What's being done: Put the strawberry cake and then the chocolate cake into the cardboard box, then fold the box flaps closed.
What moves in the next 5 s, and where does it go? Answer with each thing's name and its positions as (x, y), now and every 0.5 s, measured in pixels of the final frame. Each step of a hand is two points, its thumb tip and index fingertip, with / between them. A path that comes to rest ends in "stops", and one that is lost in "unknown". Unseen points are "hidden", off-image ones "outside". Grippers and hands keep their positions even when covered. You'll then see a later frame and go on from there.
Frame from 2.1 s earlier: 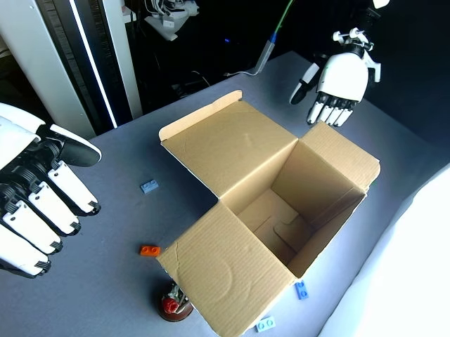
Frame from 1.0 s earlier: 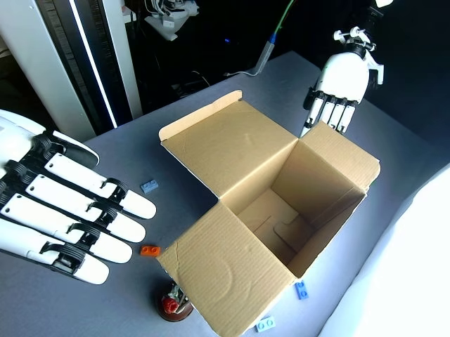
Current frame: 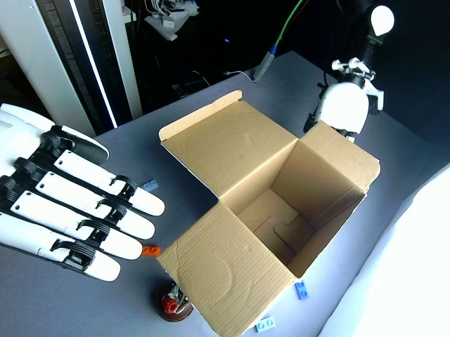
left robot hand: (105, 157)/(161, 209) (105, 156)/(161, 208) (105, 156)/(161, 208) (105, 156)/(161, 207) (105, 156)/(161, 208) (105, 157)/(162, 208) (106, 155)/(163, 206) (107, 155)/(163, 205) (106, 155)/(162, 206) (106, 155)/(163, 202) (107, 155)/(165, 200)
right robot hand: (307, 130)/(308, 154) (308, 136)/(309, 161) (308, 143)/(310, 167) (308, 148)/(311, 172) (310, 150)/(313, 173) (311, 151)/(316, 173) (309, 151)/(314, 174) (306, 151)/(313, 174) (310, 153)/(314, 174) (311, 154)/(313, 173) (308, 153)/(310, 170)

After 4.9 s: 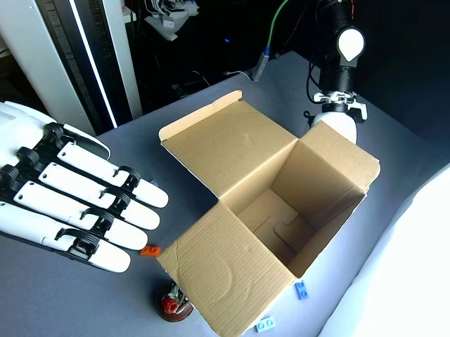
red and white strawberry cake: hidden hidden hidden hidden hidden hidden hidden (368, 122) (388, 117) (398, 115) (388, 121)
right robot hand: (309, 154)/(311, 171) (305, 149)/(306, 166) (303, 145)/(305, 161) (304, 140)/(307, 157) (307, 134)/(313, 152) (319, 126)/(328, 144) (334, 120)/(347, 139) (350, 117)/(365, 137) (367, 115)/(384, 132) (374, 115)/(393, 129) (363, 118)/(378, 133)

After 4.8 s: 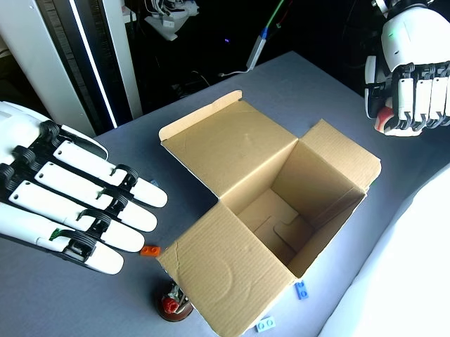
red and white strawberry cake: (397, 116) (373, 129) (344, 143) (302, 154) (316, 177) (255, 220) (252, 221) (250, 221) stops
left robot hand: (105, 157)/(164, 201) (105, 157)/(165, 199) (105, 157)/(165, 200) (105, 156)/(164, 201) (105, 155)/(165, 200) (105, 154)/(165, 199) (98, 195)/(164, 248) (90, 235)/(163, 297) (90, 271)/(163, 336) (119, 280)/(183, 336) (141, 275)/(202, 336)
right robot hand: (373, 116)/(392, 128) (349, 122)/(359, 139) (321, 128)/(315, 149) (276, 137)/(261, 157) (290, 161)/(278, 190) (274, 161)/(258, 210) (291, 148)/(303, 200) (309, 135)/(348, 190) (322, 123)/(381, 179) (322, 114)/(368, 163) (314, 108)/(355, 149)

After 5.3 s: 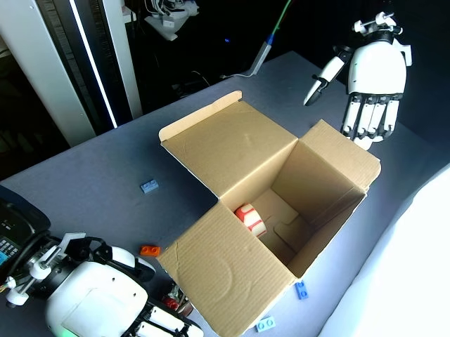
brown chocolate cake: (175, 302) (175, 302) (173, 298) (155, 291) (108, 312) (110, 312) (179, 272) hidden hidden hidden hidden
left robot hand: (153, 272)/(207, 336) (169, 280)/(209, 327) (172, 283)/(195, 317) (153, 276)/(176, 321) (112, 293)/(131, 335) (117, 290)/(143, 336) (175, 251)/(222, 299) (238, 207)/(288, 233) (276, 186)/(317, 190) (288, 186)/(322, 183) (288, 180)/(331, 183)
right robot hand: (307, 104)/(345, 139) (295, 103)/(328, 133) (288, 107)/(316, 135) (288, 108)/(317, 136) (283, 105)/(310, 134) (281, 105)/(309, 134) (282, 106)/(311, 135) (281, 107)/(310, 136) (281, 107)/(310, 136) (281, 109)/(312, 138) (286, 111)/(320, 140)

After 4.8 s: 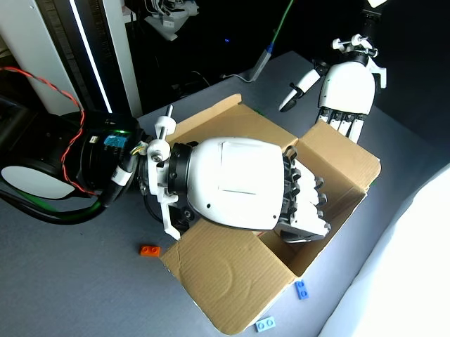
left robot hand: (288, 186)/(319, 185) (288, 171)/(350, 179) (277, 168)/(349, 184) (249, 171)/(342, 225) (189, 227)/(258, 302) (133, 287)/(166, 336) (125, 278)/(154, 324) (145, 234)/(186, 288) (161, 221)/(197, 267) (177, 206)/(214, 247) (192, 189)/(239, 230)
right robot hand: (282, 110)/(314, 139) (293, 113)/(329, 141) (295, 113)/(332, 141) (298, 112)/(338, 139) (304, 109)/(346, 138) (296, 108)/(332, 150) (283, 112)/(312, 161) (277, 116)/(303, 164) (275, 117)/(300, 165) (279, 116)/(304, 163) (293, 111)/(319, 158)

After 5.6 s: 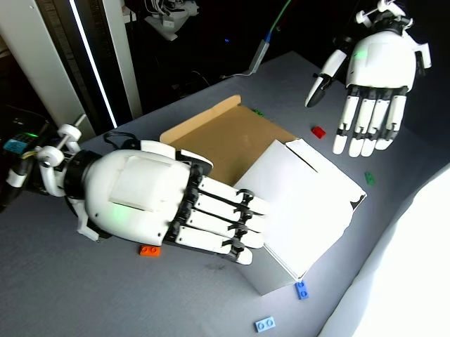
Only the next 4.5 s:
cardboard box: (268, 194) (270, 198) (271, 200) (269, 196) (268, 194) (268, 194) (276, 195) (287, 198) (291, 211) (290, 215)
left robot hand: (210, 168)/(270, 209) (213, 170)/(270, 215) (215, 173)/(269, 223) (214, 179)/(266, 242) (189, 188)/(236, 261) (148, 197)/(190, 280) (139, 199)/(181, 284) stops
right robot hand: (309, 105)/(337, 152) (293, 102)/(312, 145) (278, 99)/(290, 138) (272, 96)/(284, 135) (259, 91)/(267, 127) (241, 85)/(244, 117) (242, 79)/(248, 118) (248, 74)/(260, 121) (262, 79)/(285, 131) (269, 108)/(296, 161)

